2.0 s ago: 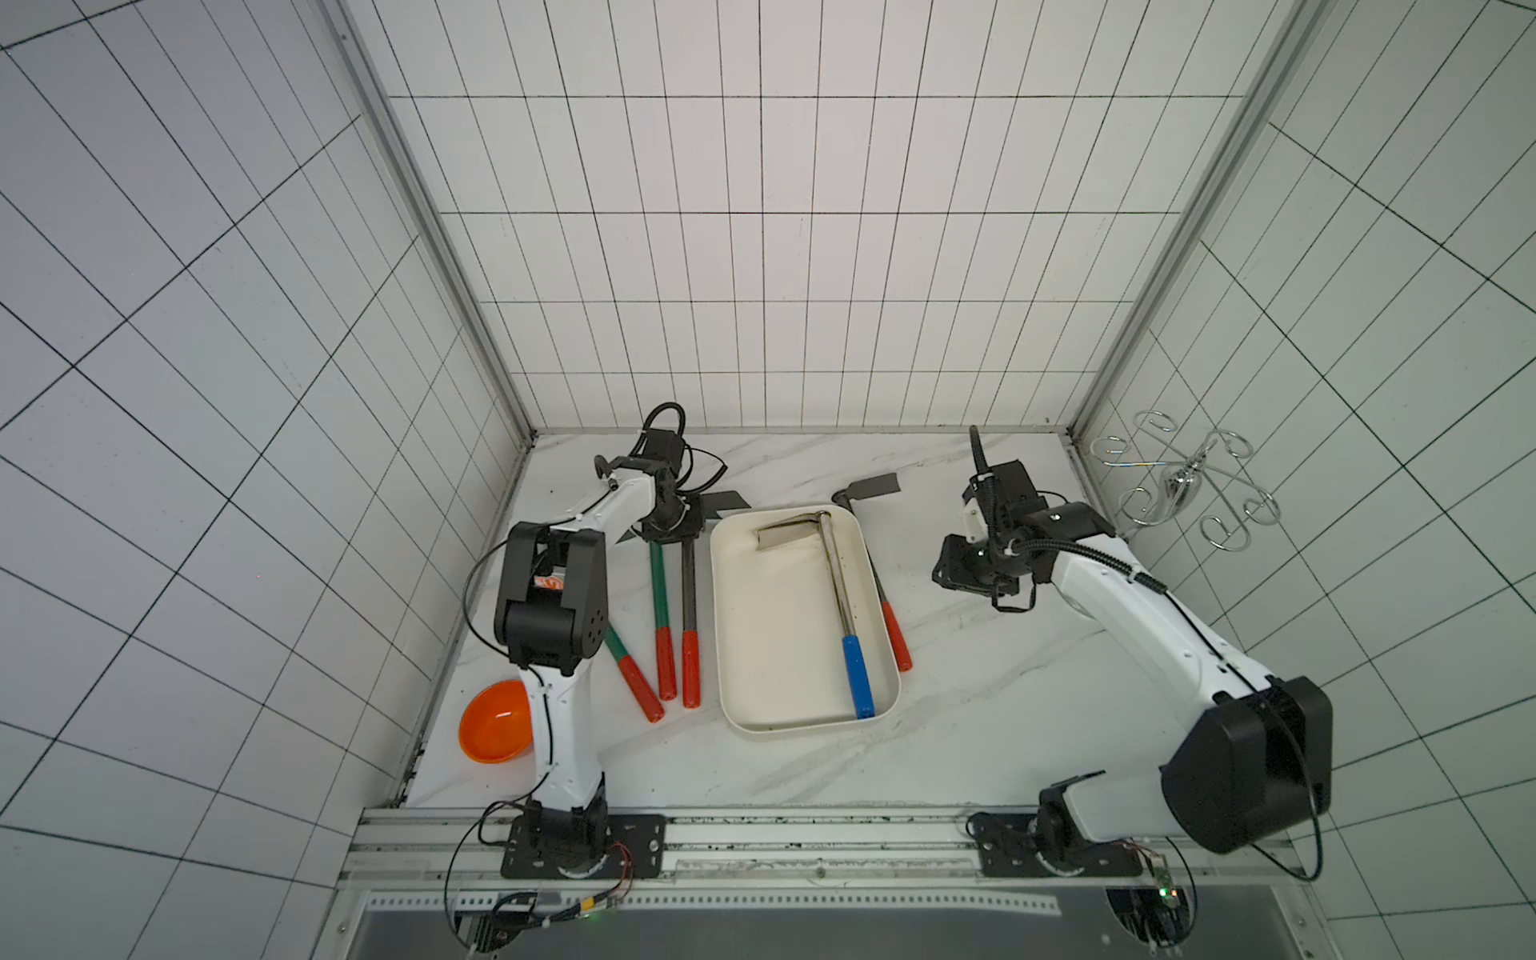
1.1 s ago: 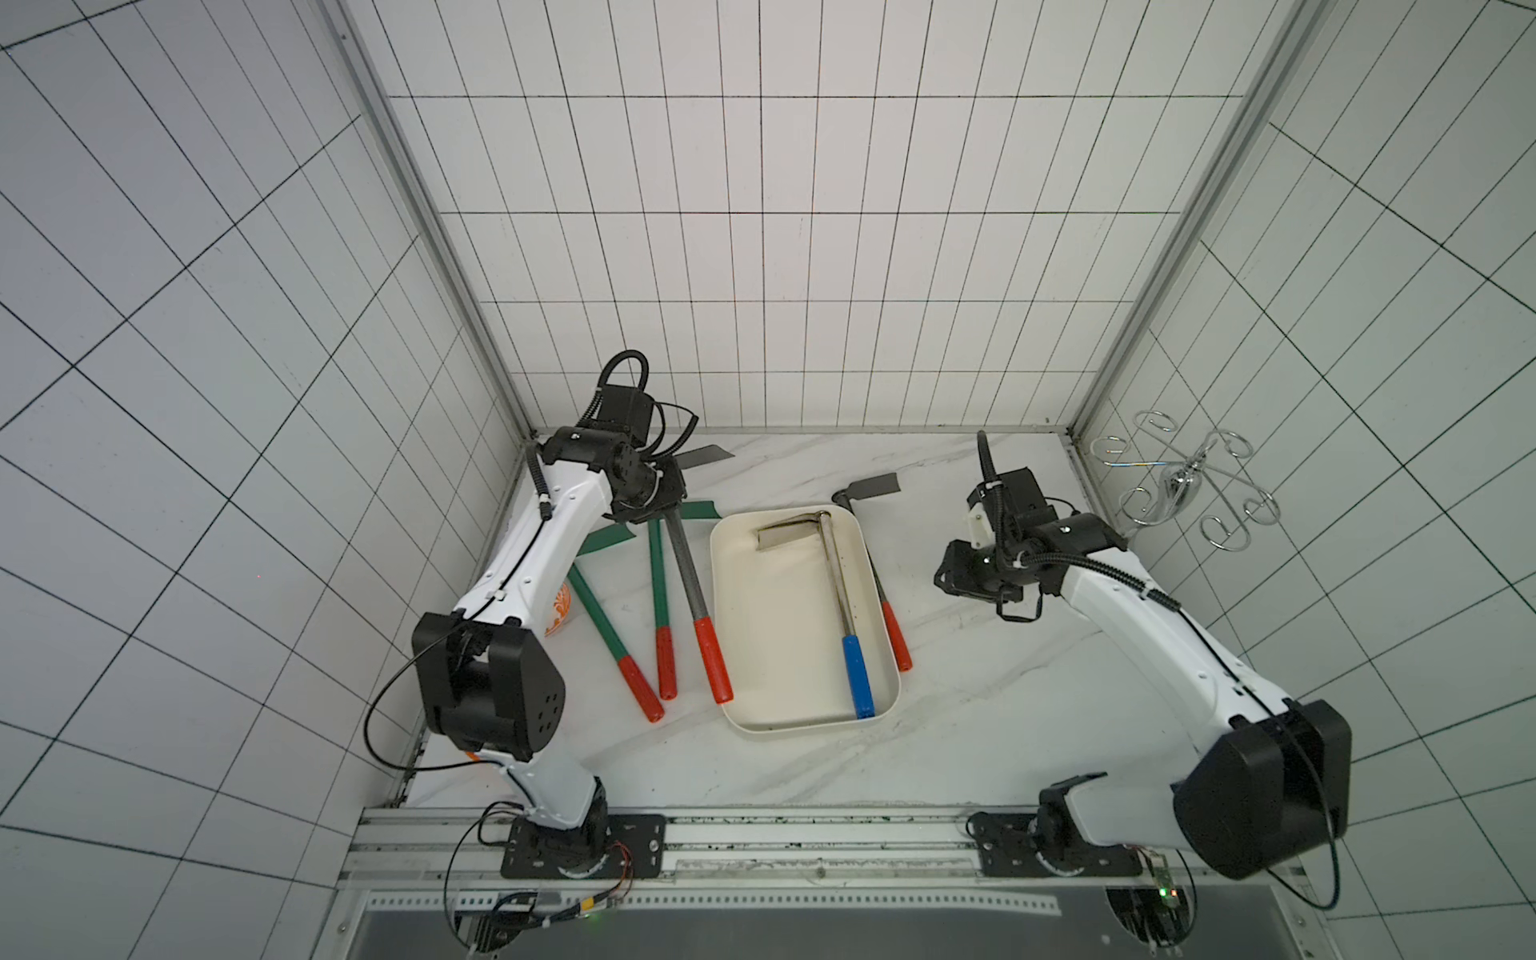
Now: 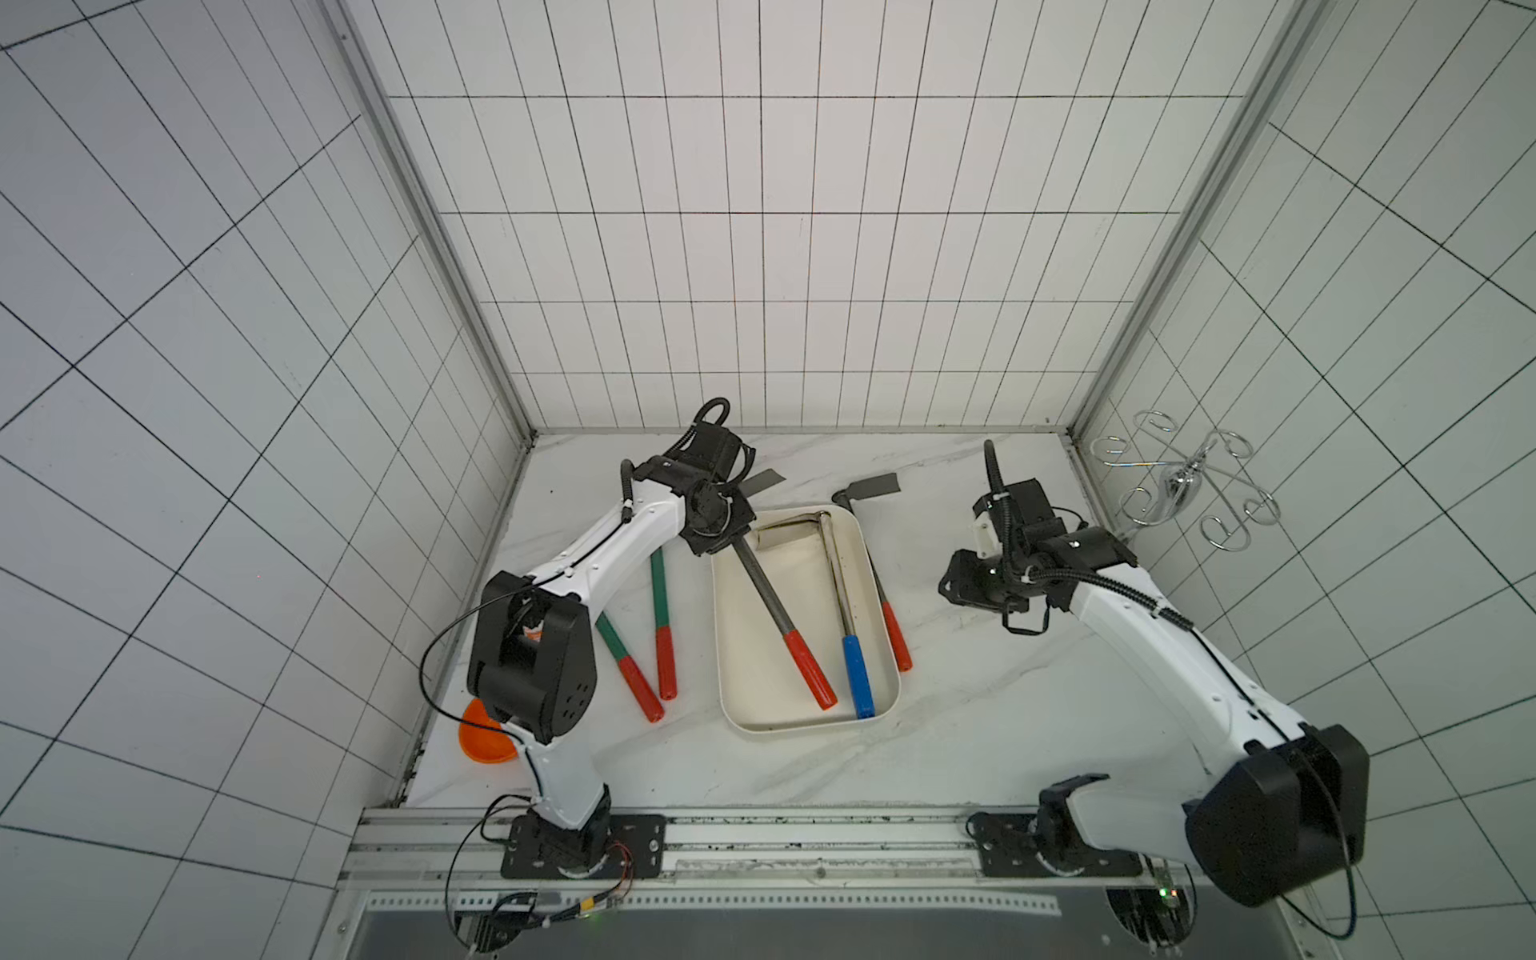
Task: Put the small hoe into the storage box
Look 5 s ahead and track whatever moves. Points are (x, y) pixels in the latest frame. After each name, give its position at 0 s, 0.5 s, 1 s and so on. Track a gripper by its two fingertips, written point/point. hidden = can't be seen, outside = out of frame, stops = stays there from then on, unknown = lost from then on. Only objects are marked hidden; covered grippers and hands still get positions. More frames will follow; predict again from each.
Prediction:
left gripper: (727, 545)/(746, 535) (730, 554)/(747, 545) (734, 564)/(751, 555) (734, 570)/(751, 561) (734, 574)/(751, 564) (734, 574)/(751, 564) (734, 578)/(751, 569) (734, 578)/(751, 569) (734, 579)/(752, 568) (730, 580)/(757, 565) (724, 556)/(755, 541)

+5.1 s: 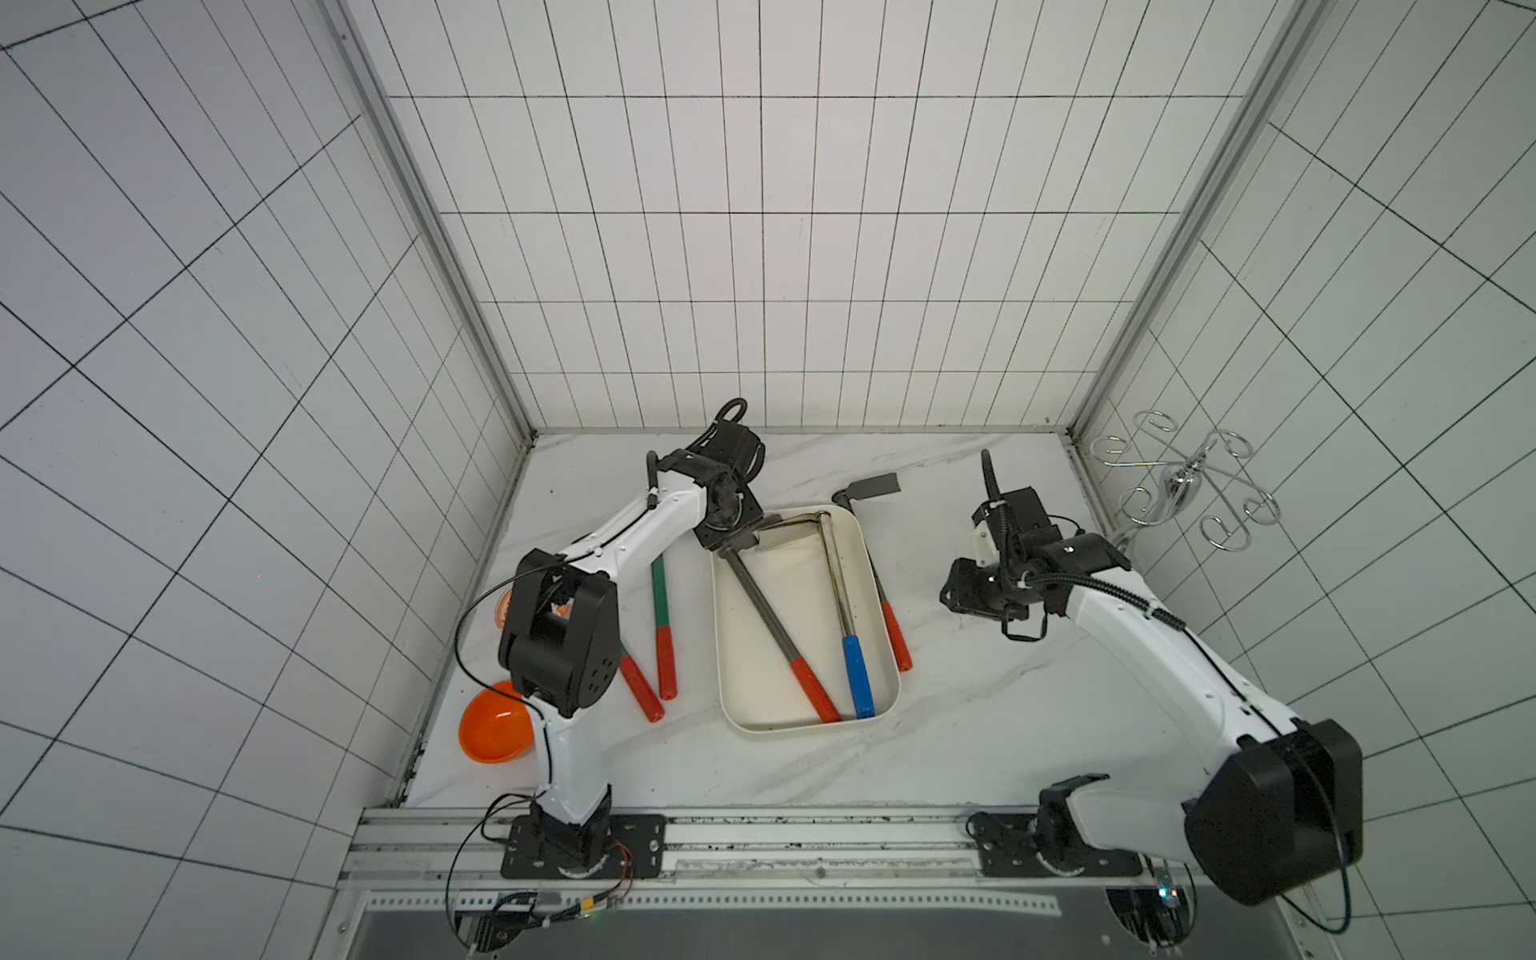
left gripper: (722, 550)/(754, 535) (685, 544)/(715, 533) (653, 541)/(682, 532) (646, 549)/(674, 539) (646, 554)/(674, 545) stops
right gripper: (941, 602)/(958, 598) (942, 606)/(962, 602) (937, 602)/(959, 597) (907, 567)/(931, 562) (885, 559)/(909, 553) (868, 559)/(892, 552) (857, 555)/(882, 547) stops

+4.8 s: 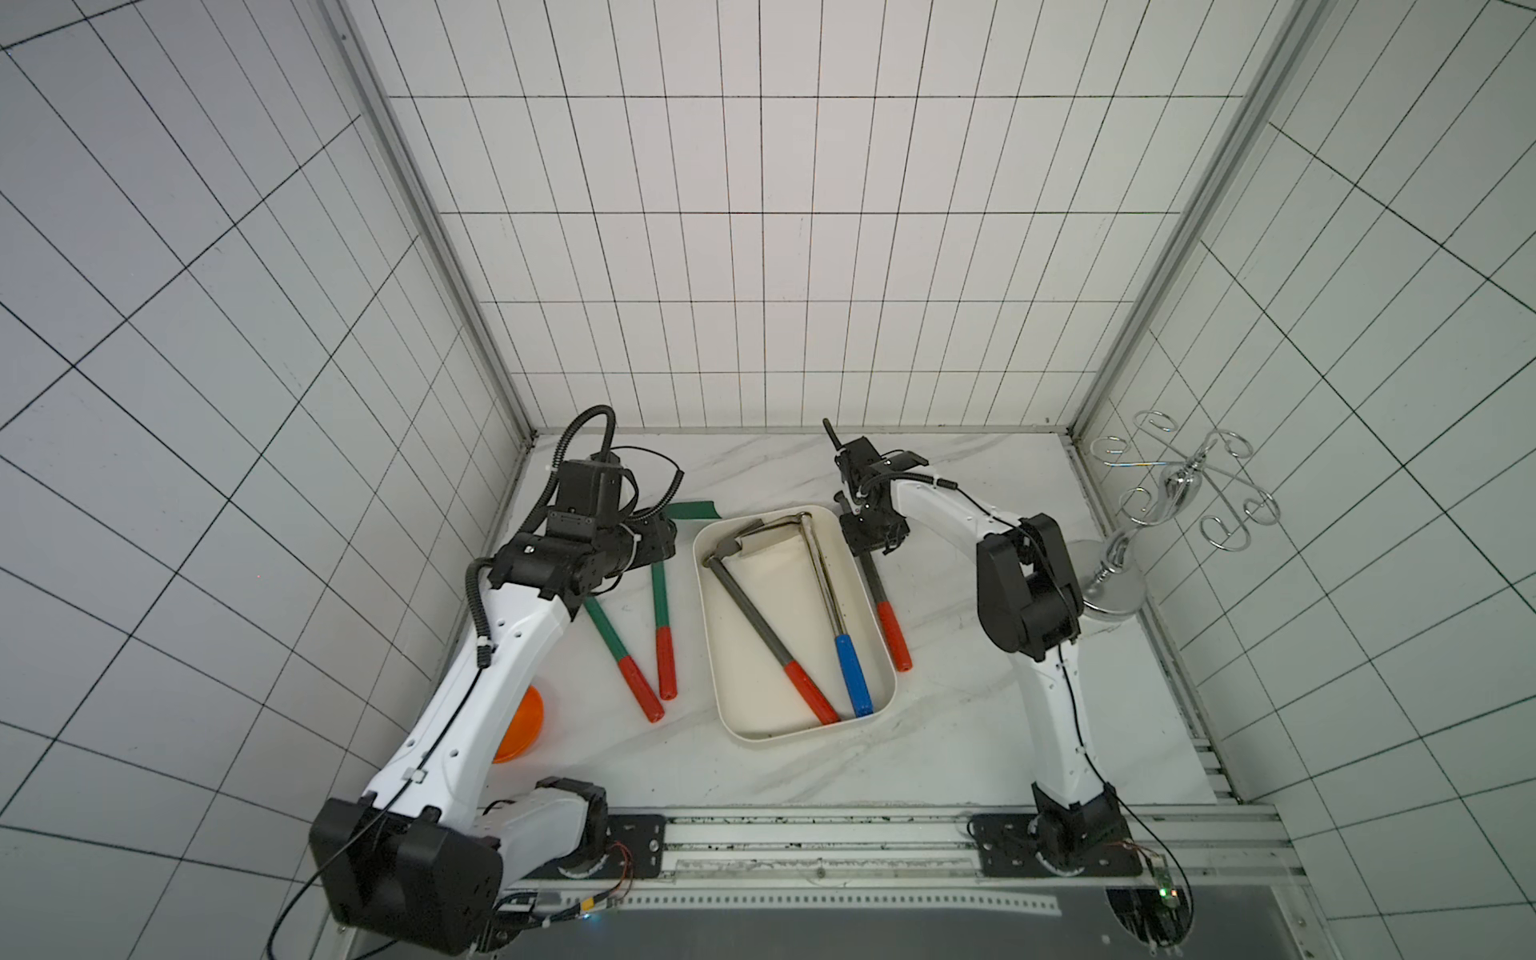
grey hoe with red grip: (876, 569) (882, 571) (891, 567) (906, 548) (878, 550) (822, 566) (798, 580) (787, 600) (785, 611) stops
right gripper: (857, 554)/(874, 550) (863, 554)/(880, 550) (874, 552)/(890, 547) (886, 538)/(902, 532) (859, 546)/(875, 538) (807, 567)/(822, 558) (780, 583)/(794, 573) (767, 605)/(782, 595) (766, 615)/(780, 606) stops

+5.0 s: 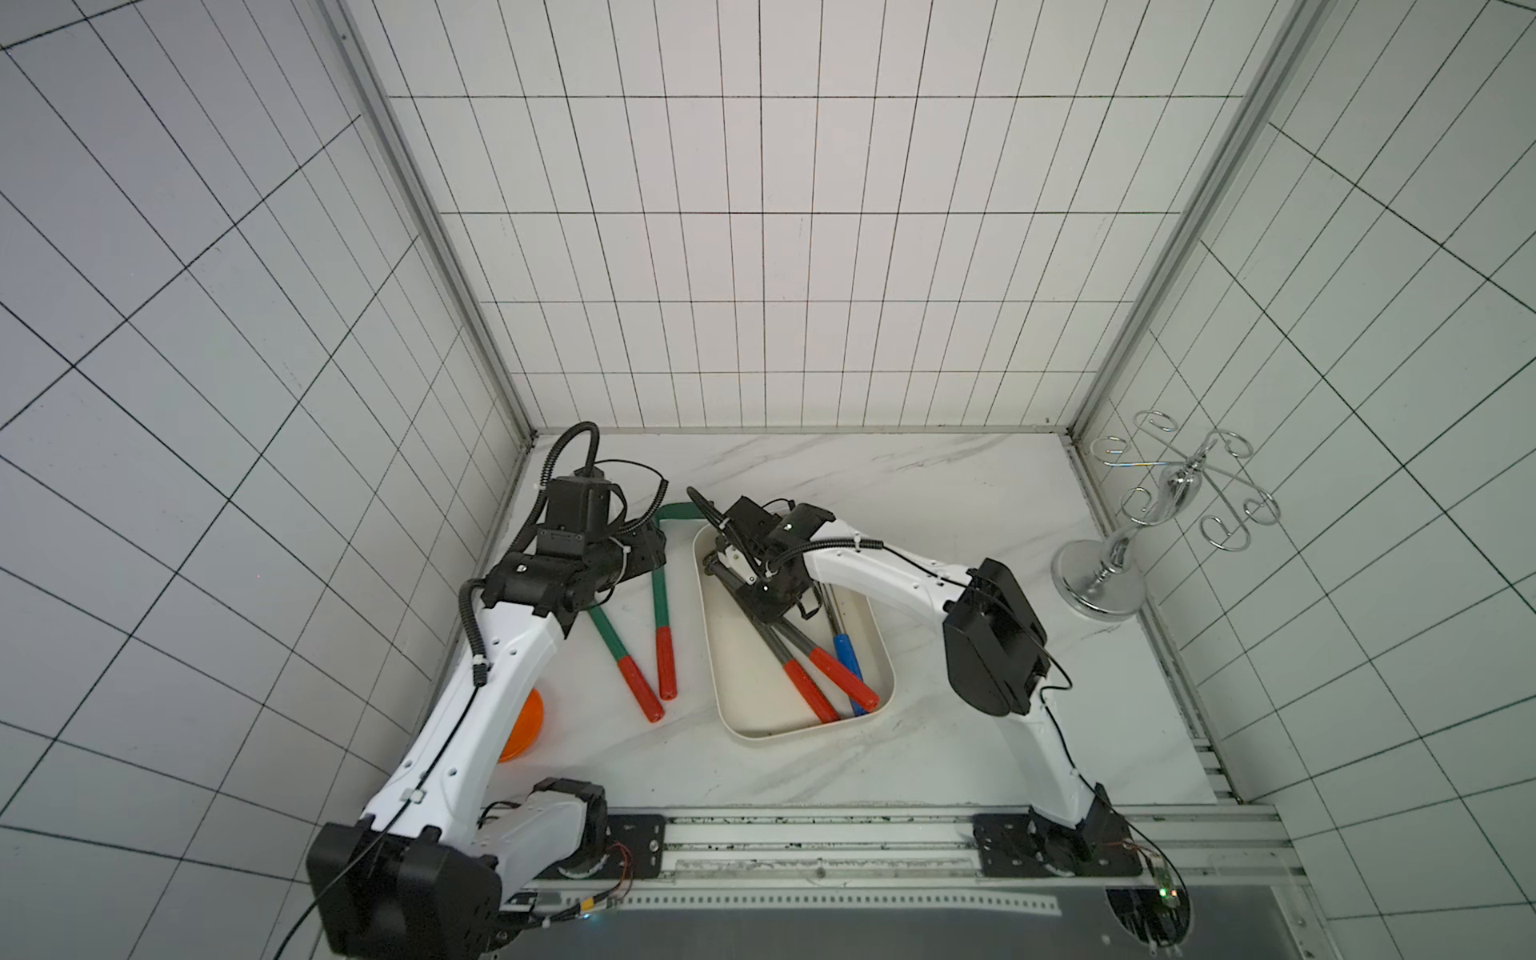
grey hoe with red grip: (790, 614) (785, 602) (775, 586) (773, 576) (764, 577) stops
right gripper: (768, 622)/(782, 612) (763, 610)/(778, 600) (754, 590)/(768, 581) (754, 580)/(769, 571) (745, 579)/(759, 569) stops

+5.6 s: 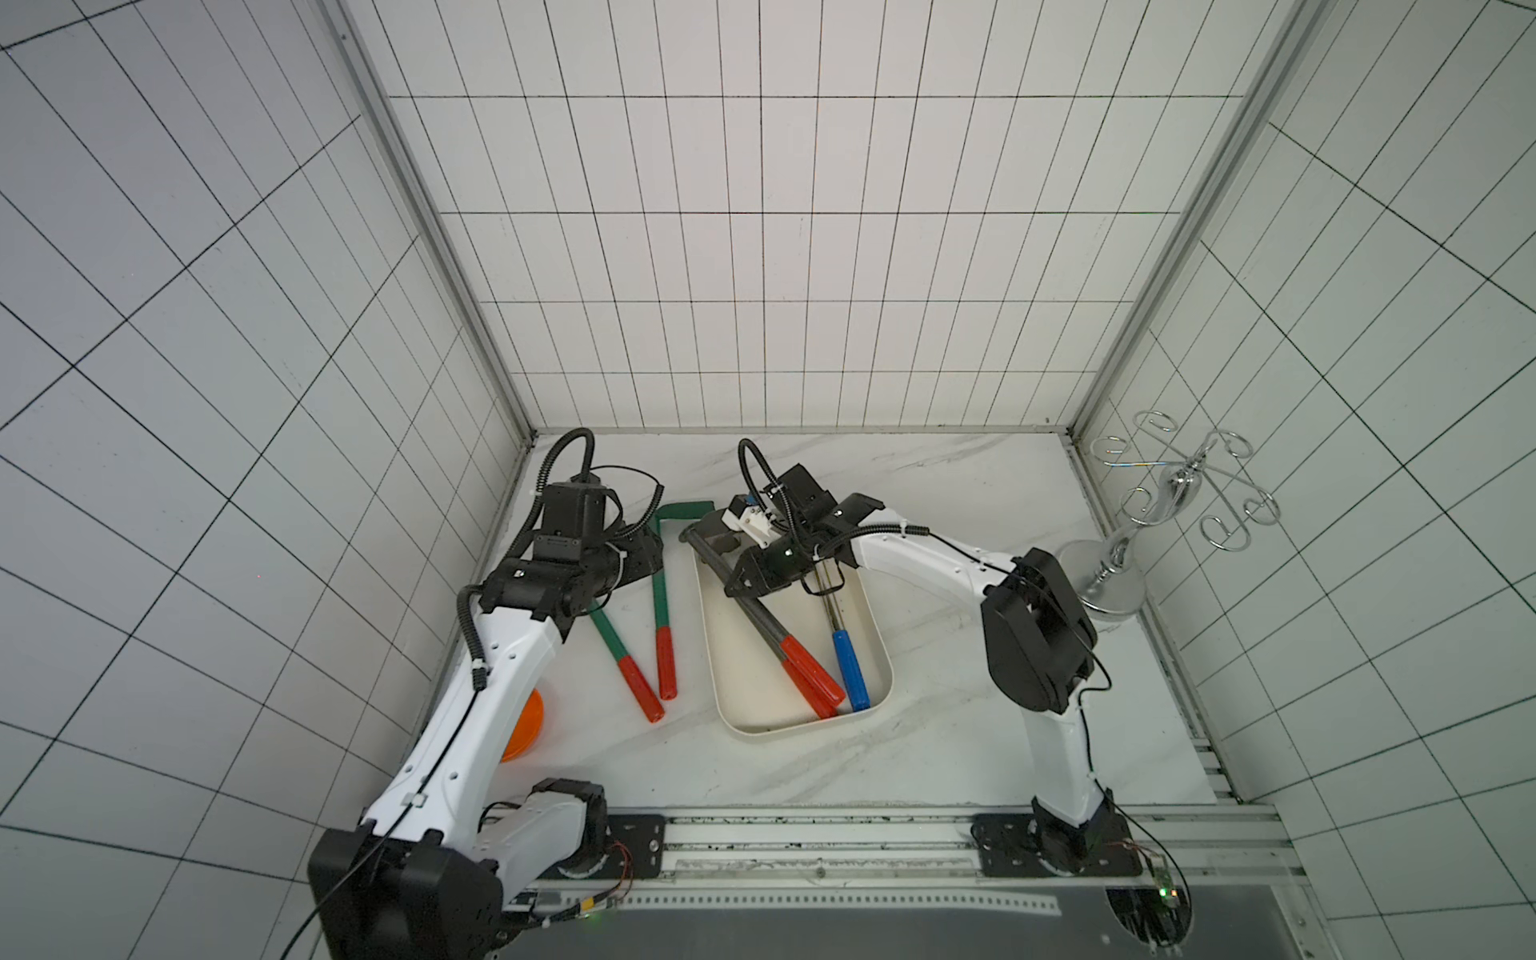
right gripper: (732, 598)/(746, 588) (749, 590)/(763, 581) (749, 595)/(763, 586) (742, 605)/(756, 595) (742, 607)/(756, 598) (739, 607)/(754, 598) (737, 610)/(758, 595) (754, 583)/(770, 569) (845, 528)/(862, 514) (842, 566)/(859, 557) (853, 575)/(867, 568)

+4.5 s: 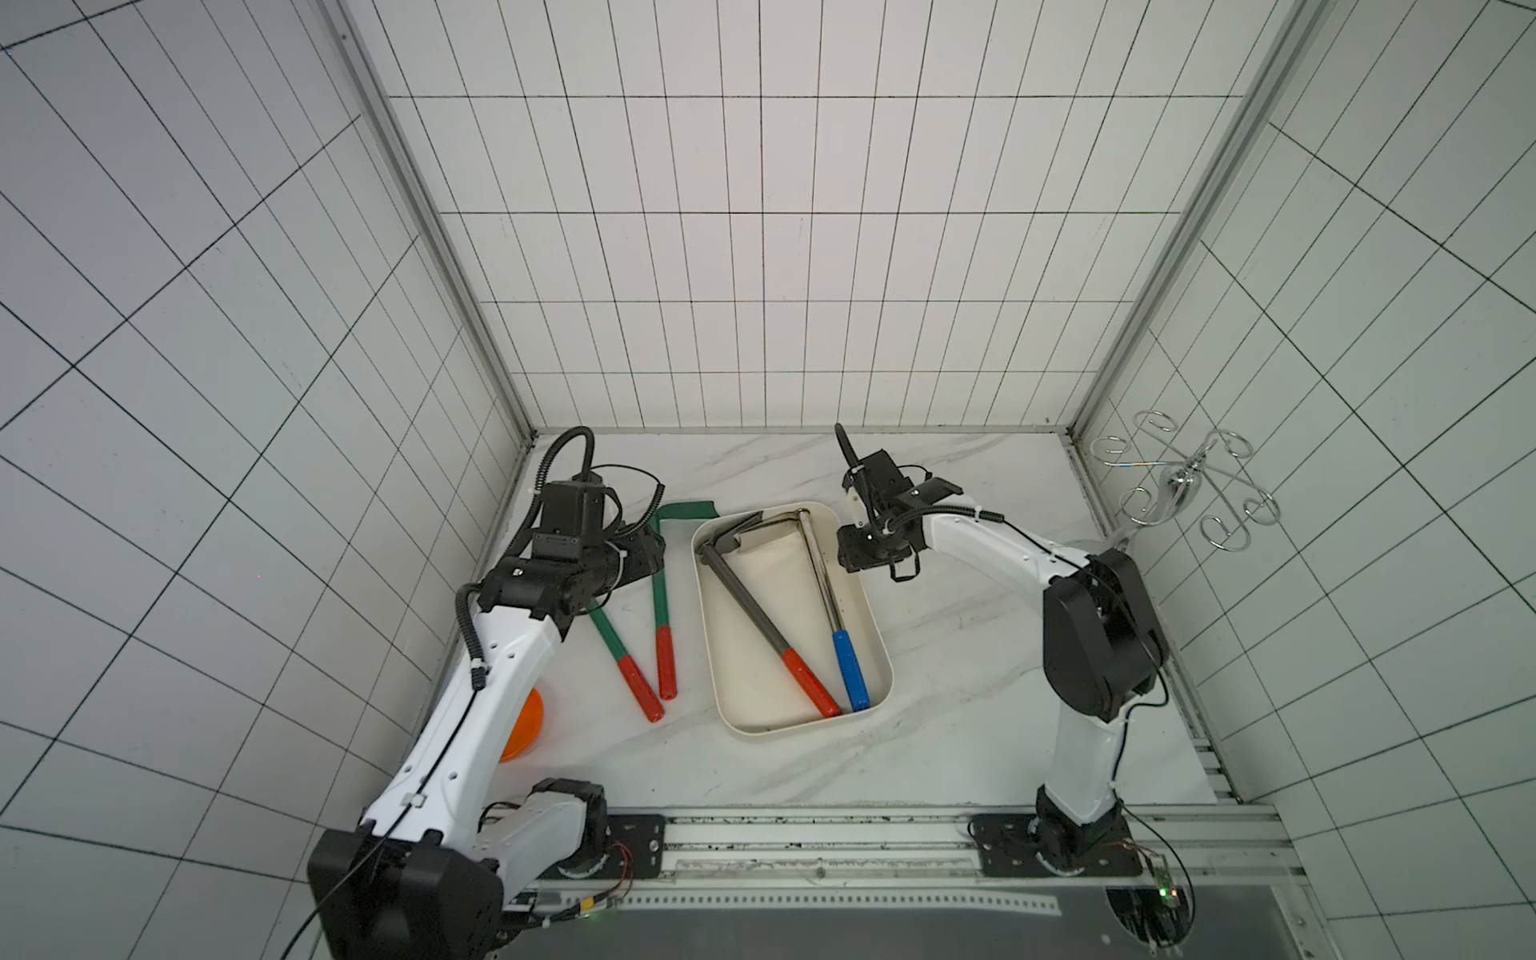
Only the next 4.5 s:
grey hoe with red grip: (766, 619) (773, 614) (784, 609) stops
grey hoe with red grip: (768, 610) (776, 605) (788, 599) stops
cream storage box: (792, 617) (801, 614) (814, 609) stops
silver hoe with blue grip: (821, 600) (832, 595) (846, 591) stops
right gripper: (842, 569)/(859, 559) (853, 575)/(867, 569) (868, 575)/(880, 571) (886, 567)/(901, 562) (902, 558)/(921, 550) stops

